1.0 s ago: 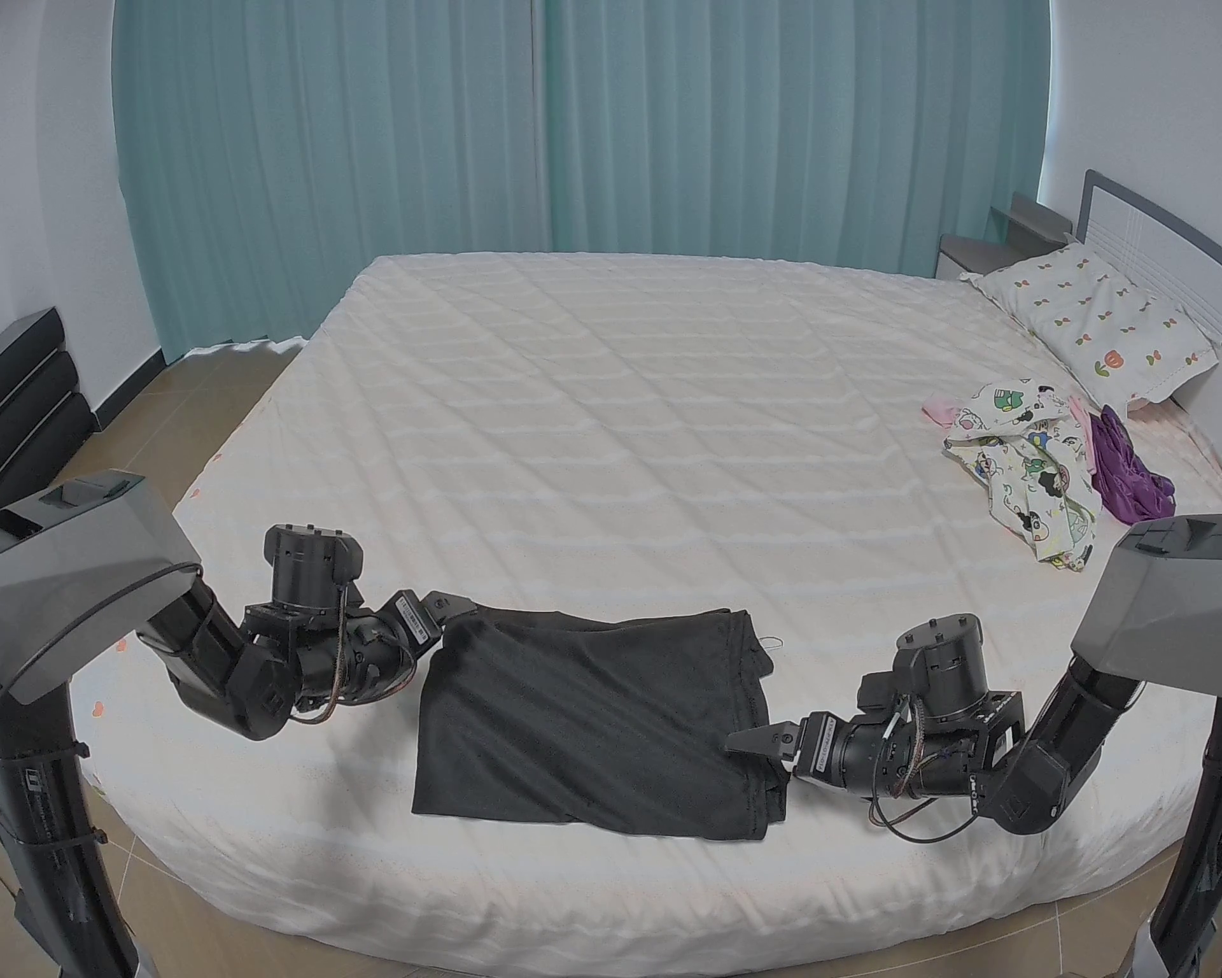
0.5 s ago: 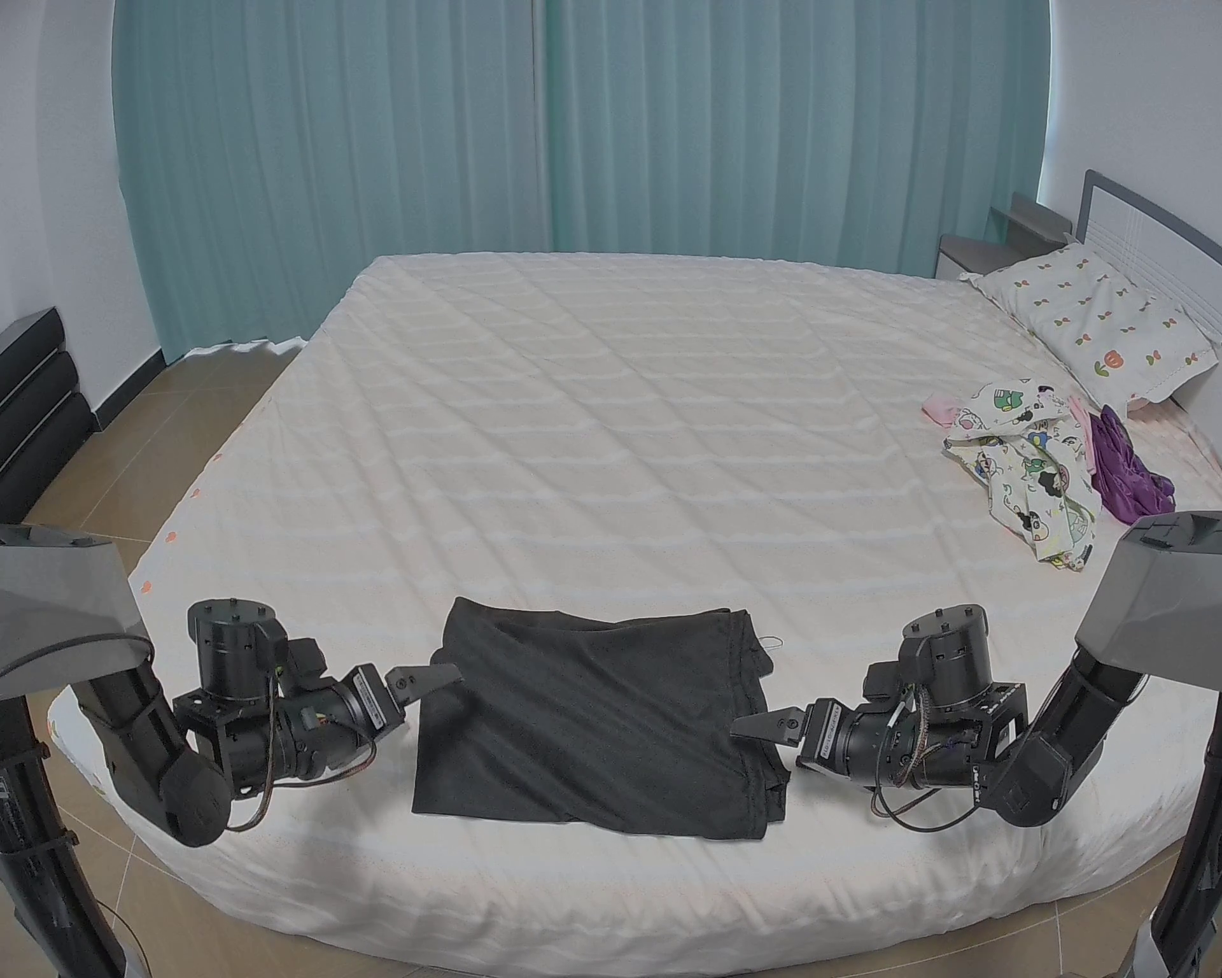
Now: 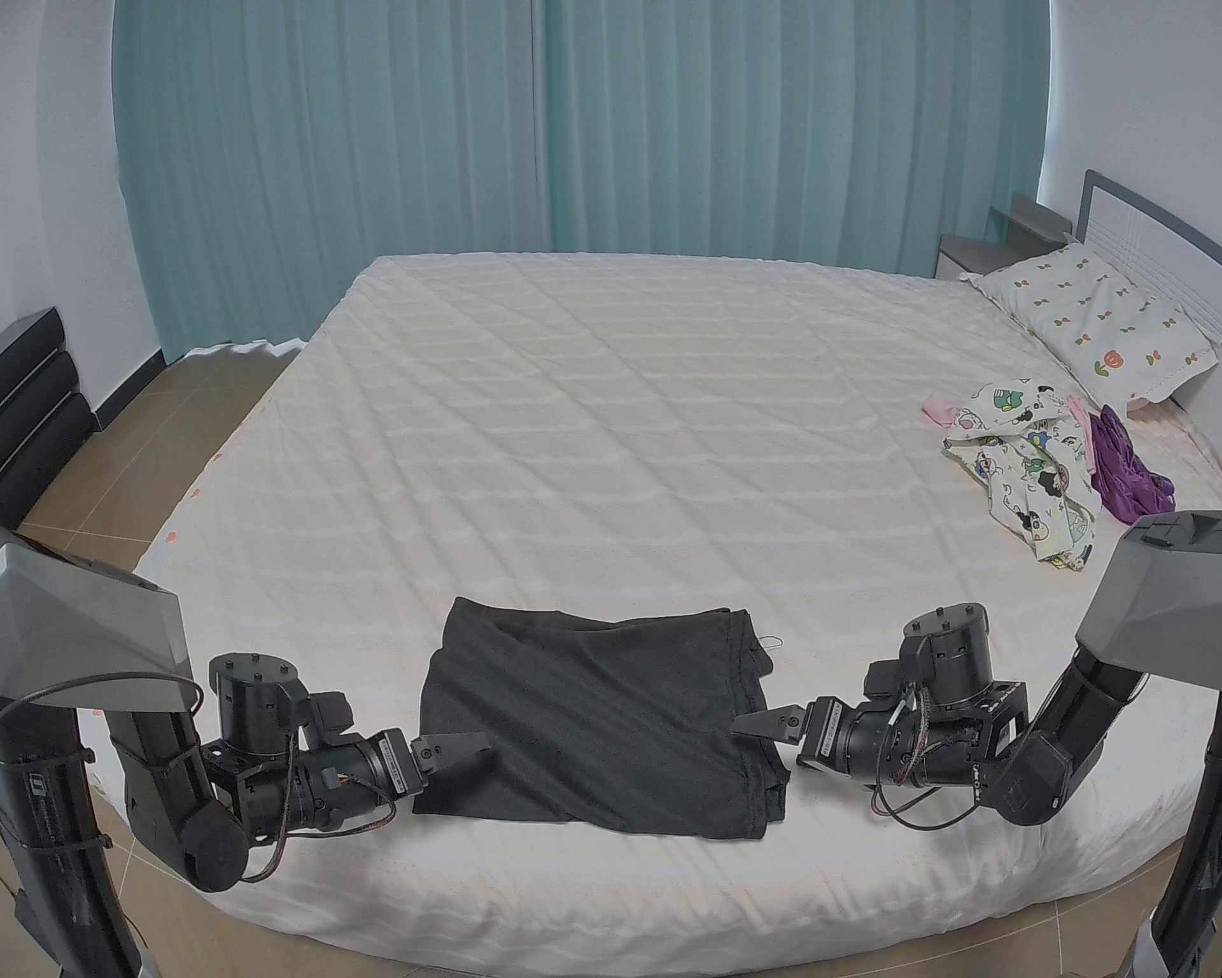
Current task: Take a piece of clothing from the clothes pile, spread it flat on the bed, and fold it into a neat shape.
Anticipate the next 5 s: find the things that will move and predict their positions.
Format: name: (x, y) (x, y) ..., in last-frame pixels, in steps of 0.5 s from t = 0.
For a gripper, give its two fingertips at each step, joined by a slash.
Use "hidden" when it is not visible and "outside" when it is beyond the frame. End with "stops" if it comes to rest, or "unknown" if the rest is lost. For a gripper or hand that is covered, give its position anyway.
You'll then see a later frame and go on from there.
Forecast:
robot's left gripper: (425, 765)/(485, 739) (444, 779)/(448, 777) (439, 802)/(443, 800) (438, 807)/(443, 805) (437, 809)/(445, 805) (402, 794)/(456, 760) (350, 714)/(395, 675) (241, 723)/(289, 706) (134, 767)/(180, 791) (54, 794)/(129, 832) (49, 802)/(134, 851)
robot's right gripper: (738, 718)/(800, 751) (756, 635)/(810, 680) (709, 596)/(763, 641) (731, 609)/(735, 612) (730, 588)/(741, 598) (743, 567)/(794, 614) (831, 560)/(880, 611) (977, 570)/(1031, 602) (1113, 698)/(1159, 699) (1164, 799)/(1215, 771) (1153, 819)/(1216, 779)

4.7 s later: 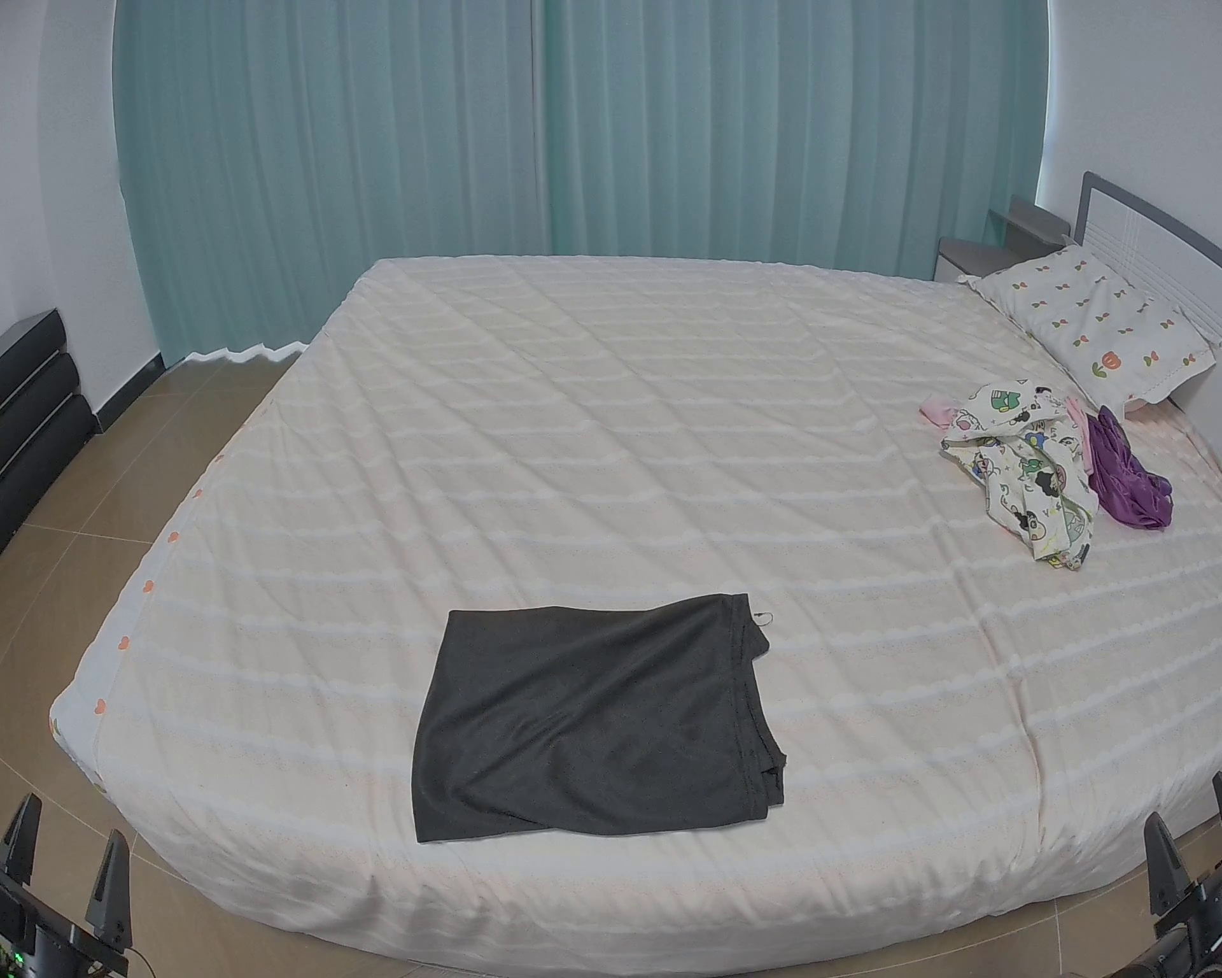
robot's left gripper: (38, 797)/(119, 835) (47, 801)/(131, 849) (43, 802)/(122, 842) (43, 802)/(121, 841) (46, 805)/(117, 837) (50, 819)/(75, 803) (29, 844)/outside (32, 842)/outside (35, 832)/(6, 765) (48, 811)/(127, 846) (60, 814)/(147, 863)

